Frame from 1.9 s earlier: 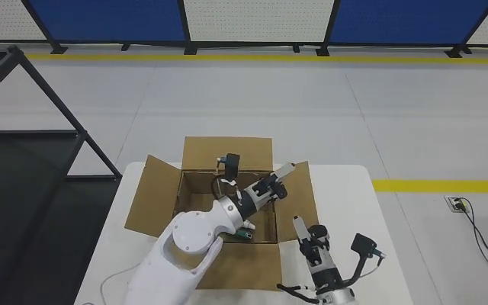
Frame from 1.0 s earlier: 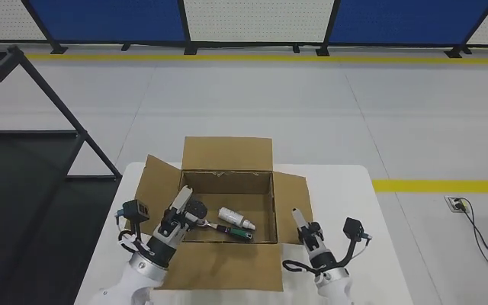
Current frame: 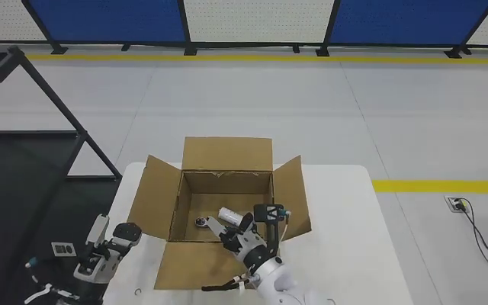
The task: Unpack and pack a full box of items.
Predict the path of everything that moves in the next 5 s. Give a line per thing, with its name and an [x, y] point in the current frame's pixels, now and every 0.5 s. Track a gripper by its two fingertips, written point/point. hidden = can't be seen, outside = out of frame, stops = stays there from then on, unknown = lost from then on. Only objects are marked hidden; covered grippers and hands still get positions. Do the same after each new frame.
white bottle: [236, 218] hidden hidden hidden [236, 218] [236, 218] [236, 218] [232, 213] [220, 202] [213, 189] [214, 189]
robot's left gripper: [133, 226]/[100, 216] [132, 221]/[98, 210] [99, 227]/[43, 215] [100, 227]/[44, 216] [97, 226]/[36, 215] [95, 225]/[34, 214] [92, 224]/[29, 214] [91, 224]/[28, 213] [99, 220]/[40, 207] [109, 215]/[54, 201] [112, 214]/[59, 198]
robot's right gripper: [207, 219]/[247, 218] [197, 216]/[241, 206] [201, 211]/[242, 191] [204, 216]/[242, 195] [220, 220]/[251, 193] [223, 227]/[249, 202] [230, 227]/[246, 212] [232, 221]/[240, 214] [219, 205]/[226, 198] [212, 190]/[219, 183] [217, 197]/[226, 190]

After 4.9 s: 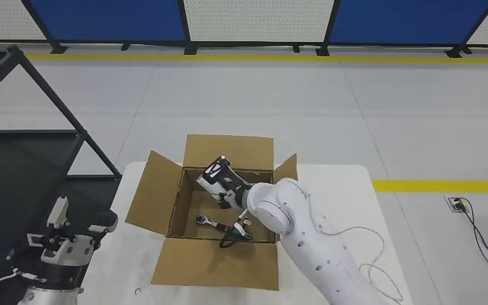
white bottle: [213, 189] [216, 191] [226, 178] [317, 162] [352, 167] [353, 189] [358, 216] [355, 222] [351, 225] [347, 223] [347, 223]
robot's left gripper: [112, 214]/[59, 198] [114, 218]/[65, 202] [123, 222]/[78, 206] [138, 219]/[100, 200] [141, 217]/[104, 198] [141, 217]/[104, 198] [141, 217]/[104, 198] [141, 217]/[104, 198] [141, 217]/[104, 198] [141, 217]/[104, 198] [117, 212]/[68, 197]
robot's right gripper: [215, 195]/[223, 187] [218, 197]/[226, 190] [224, 186]/[234, 179] [310, 167]/[321, 165] [343, 169]/[354, 171] [347, 192]/[357, 196] [353, 218]/[363, 223] [350, 225]/[363, 232] [343, 217]/[375, 233] [333, 196]/[372, 210] [295, 175]/[337, 178]

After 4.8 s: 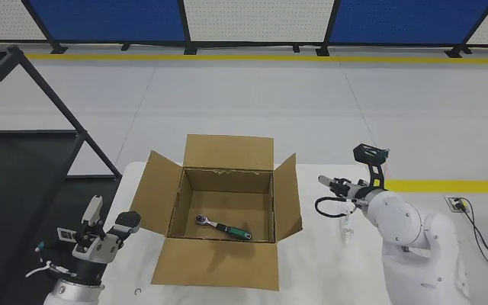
cardboard box: [224, 207] [224, 207] [224, 207] [224, 207] [224, 207] [224, 207] [224, 209] [223, 210] [223, 212] [223, 216] [224, 218]
ratchet wrench with green handle: [224, 228] [224, 228] [224, 228] [224, 228] [224, 228] [224, 228] [224, 229] [223, 230] [222, 233] [221, 236] [222, 239]
robot's left gripper: [135, 215]/[94, 197] [90, 213]/[29, 201] [93, 211]/[32, 199] [76, 218]/[9, 207] [82, 226]/[17, 213] [87, 226]/[26, 213] [88, 225]/[28, 210] [90, 225]/[30, 211] [86, 228]/[23, 215] [93, 225]/[34, 210] [94, 224]/[35, 209]
robot's right gripper: [318, 177]/[360, 188] [281, 176]/[322, 175] [257, 183]/[300, 170] [219, 193]/[257, 164] [211, 211]/[246, 185] [208, 217]/[243, 189] [204, 242]/[233, 207] [205, 243]/[233, 208] [213, 243]/[241, 209] [220, 256]/[242, 218] [221, 257]/[240, 215]

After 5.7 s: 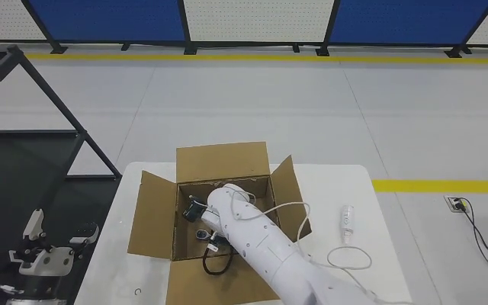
ratchet wrench with green handle: [224, 241] [224, 241] [224, 241] hidden hidden hidden hidden [221, 213] [223, 209] [226, 204] [313, 191]
robot's right gripper: [212, 248]/[235, 211] [212, 252]/[233, 214] [219, 248]/[228, 229] [222, 252]/[228, 236] [227, 246]/[228, 245] [221, 230]/[222, 228] [218, 218]/[218, 216] [214, 217]/[215, 216] [228, 219]/[229, 218] [222, 203]/[224, 202] [309, 185]/[311, 184]

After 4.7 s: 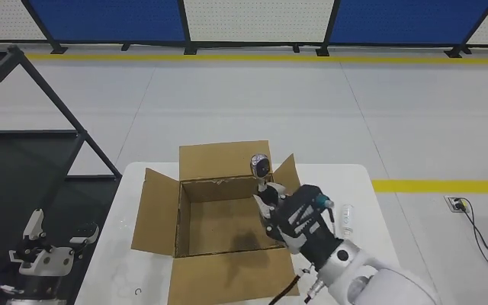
ratchet wrench with green handle: [265, 194] [336, 202] [348, 238] [342, 244] [337, 250] [332, 254] [331, 254] stops
robot's left gripper: [93, 226]/[34, 211] [93, 226]/[34, 211] [93, 226]/[34, 211] [93, 226]/[34, 211] [93, 226]/[34, 211] [93, 226]/[34, 211] [93, 226]/[34, 211] [93, 232]/[38, 218] [119, 263]/[95, 249] [117, 262]/[91, 248] [116, 262]/[90, 248]
robot's right gripper: [258, 192]/[260, 190] [341, 200]/[342, 200] [342, 242]/[343, 242] [336, 247]/[337, 247] [331, 249]/[332, 249] [324, 250]/[337, 250] [320, 244]/[340, 244] [300, 232]/[340, 229] [296, 236]/[335, 230] [287, 238]/[328, 233] [276, 245]/[317, 236]

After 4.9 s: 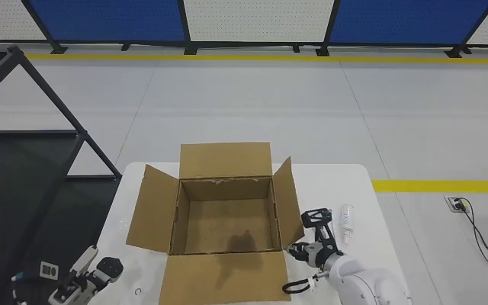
ratchet wrench with green handle: [328, 252] [328, 252] [328, 252] [328, 252] [329, 250] [330, 246] [335, 232] [320, 224] [298, 220] [276, 216] [251, 216]
robot's left gripper: [117, 262]/[91, 248] [111, 259]/[79, 246] [96, 245]/[46, 232] [97, 246]/[47, 234] [98, 244]/[49, 231] [96, 243]/[46, 230] [96, 242]/[45, 229] [96, 241]/[41, 229] stops
robot's right gripper: [278, 244]/[318, 235] [287, 241]/[328, 235] [308, 252]/[350, 246] [310, 247]/[345, 243] [316, 247]/[337, 244] [325, 245]/[326, 245] [332, 222]/[333, 222] [315, 200]/[316, 199] [308, 202]/[309, 202] [268, 209]/[269, 208] [244, 212]/[245, 211]

